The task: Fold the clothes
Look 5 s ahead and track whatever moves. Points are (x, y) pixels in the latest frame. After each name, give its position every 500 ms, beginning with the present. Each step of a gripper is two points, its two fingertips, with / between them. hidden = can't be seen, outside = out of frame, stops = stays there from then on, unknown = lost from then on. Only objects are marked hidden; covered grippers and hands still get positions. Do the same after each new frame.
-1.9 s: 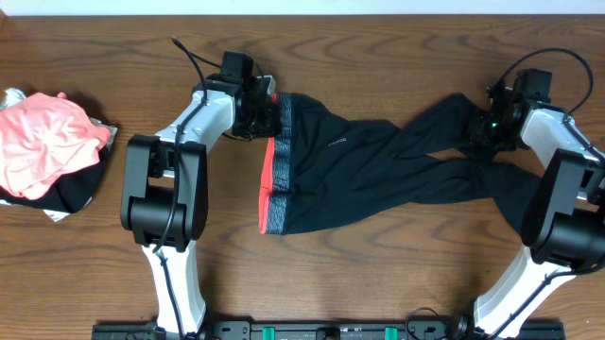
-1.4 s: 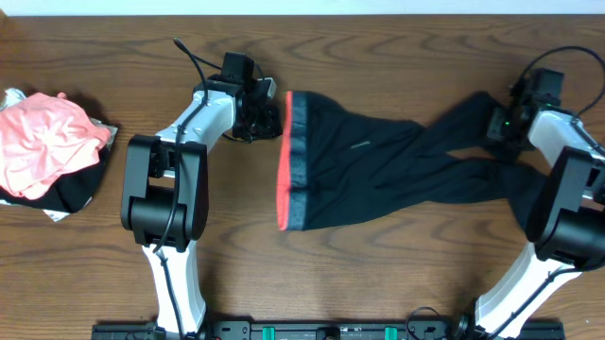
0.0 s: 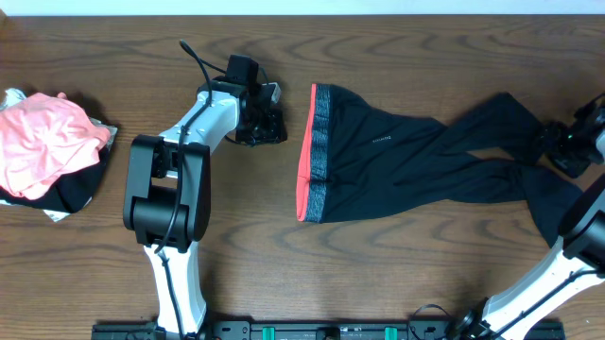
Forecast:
dark leggings with red waistband: (416, 159) (423, 158) (430, 157) (451, 156) (461, 156) (462, 156) (463, 156) (463, 157) (464, 157) (462, 153) (447, 147)
robot's left gripper: (277, 137)/(286, 137) (277, 137)/(286, 137) (277, 139)/(286, 139) (277, 140)/(286, 139) (289, 151)/(306, 150) (338, 160)/(356, 166) (359, 167)/(377, 173) (350, 159)/(365, 161) (374, 185)/(390, 189) (368, 159)/(369, 159) (316, 111)/(317, 111)
robot's right gripper: (530, 144)/(553, 162) (531, 143)/(531, 144) (556, 112)/(556, 112) (593, 101)/outside (557, 149)/(572, 156) (542, 161)/(557, 169) (541, 160)/(556, 169) (541, 159)/(556, 168) (541, 159)/(556, 168) (537, 167)/(552, 176) (526, 181)/(547, 194)

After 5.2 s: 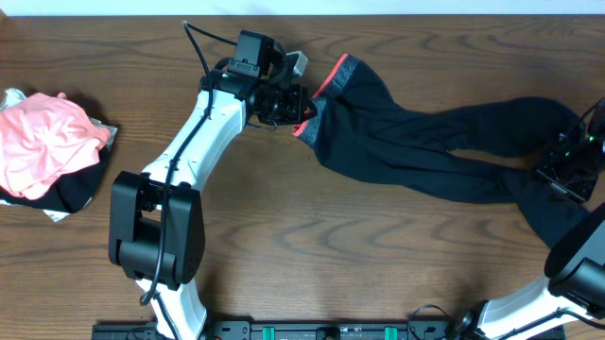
dark leggings with red waistband: (441, 145) (427, 137) stops
robot's left gripper: (314, 110)/(315, 110) (316, 44)/(318, 44) (294, 84)/(322, 90) (251, 82)/(278, 93) (277, 90)/(295, 110) (292, 94)/(308, 113) (300, 96)/(310, 106) (302, 104)/(303, 104) (290, 100)/(291, 101) stops
robot's right gripper: (522, 185)/(544, 199) (511, 198)/(532, 212) (510, 197)/(531, 210) (510, 195)/(531, 209) (510, 195)/(532, 209) (511, 195)/(532, 209) (511, 194)/(532, 208) (518, 201)/(540, 215) (512, 220)/(534, 234) (506, 223)/(531, 240) (518, 224)/(518, 224)

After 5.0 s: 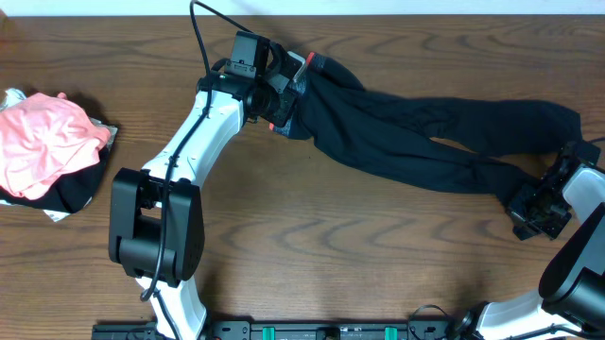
dark leggings with red waistband: (423, 138) (422, 132) (408, 122) (405, 127) (408, 150) stops
robot's left gripper: (290, 103)/(291, 103) (289, 90)/(290, 91) (269, 73)/(270, 73) (254, 96)/(255, 96) (243, 150)/(259, 155) (243, 148)/(264, 153) (252, 167)/(271, 175) (261, 174)/(279, 183) (256, 159)/(275, 169) (259, 159)/(278, 168) (273, 163)/(291, 174)
robot's right gripper: (518, 224)/(518, 224) (547, 166)/(547, 166) (590, 153)/(590, 153) stops

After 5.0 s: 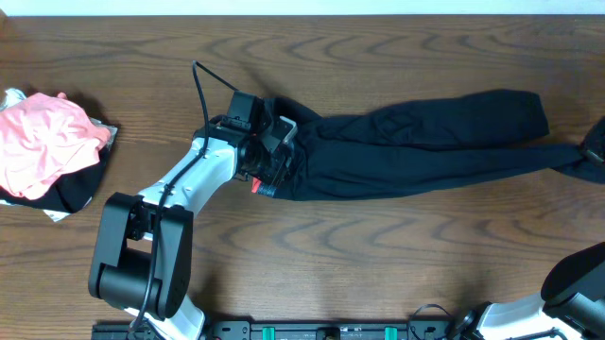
dark leggings with red waistband: (409, 150) (410, 151) (410, 151) (410, 151) (410, 151) (410, 151) (410, 151) (411, 153) (411, 156) (403, 161) (403, 161)
robot's left gripper: (273, 163)/(291, 174) (271, 166)/(286, 175) (283, 175)/(283, 175) (280, 161)/(282, 161) (275, 171)/(283, 175) (274, 164)/(290, 172) (288, 173)/(292, 175) (288, 173)/(289, 173) (260, 157)/(261, 158) (247, 189)/(252, 190) (252, 168)/(258, 169)
robot's right gripper: (593, 157)/(593, 157) (592, 156)/(592, 156) (592, 157)/(592, 157) (592, 157)/(592, 157) (592, 157)/(592, 157) (592, 157)/(592, 157) (591, 157)/(591, 157) (585, 165)/(586, 165) (573, 177)/(574, 177) (591, 197)/(594, 199) (566, 213)/(570, 216)

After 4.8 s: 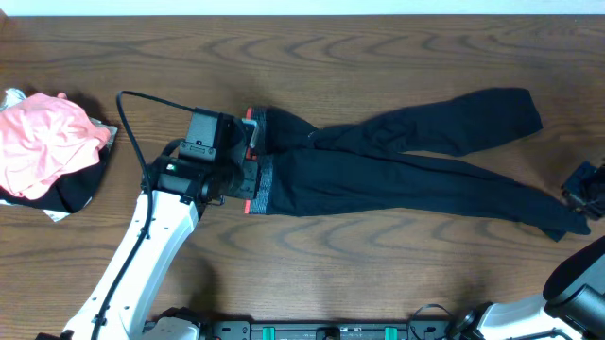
robot's left gripper: (250, 173)/(256, 174) (261, 171)/(267, 172) (283, 172)/(288, 173) (286, 200)/(291, 201) (280, 218)/(285, 219) (278, 218)/(284, 219) (280, 215)/(285, 216) stops
robot's right gripper: (576, 209)/(580, 212) (551, 221)/(555, 224) (538, 223)/(542, 226) (542, 203)/(553, 212) (548, 174)/(562, 187) (552, 172)/(569, 191) (586, 195)/(598, 221) (578, 187)/(588, 206) (587, 189)/(590, 194) (576, 176)/(580, 185) (578, 202)/(585, 221)

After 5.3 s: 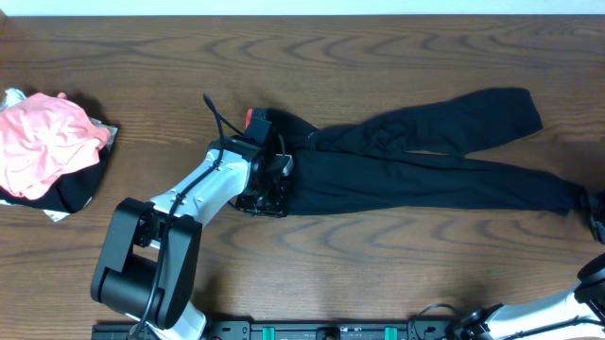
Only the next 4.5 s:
dark leggings with red waistband: (402, 161) (402, 161) (402, 161) (407, 157) (414, 154) (416, 157) stops
robot's left gripper: (280, 213)/(286, 214) (280, 213)/(286, 214) (280, 213)/(286, 214) (281, 210)/(288, 211) (281, 209)/(288, 210) (281, 209)/(288, 210) (281, 209)/(288, 210) (287, 212)/(297, 214) (303, 193)/(312, 195) (290, 195)/(301, 197)
robot's right gripper: (587, 201)/(594, 221) (586, 196)/(593, 215) (575, 192)/(578, 200) (582, 175)/(582, 175) (591, 162)/(591, 162) outside (596, 202)/(602, 209) (578, 177)/(581, 180) (530, 185)/(533, 188) (524, 188)/(529, 193)

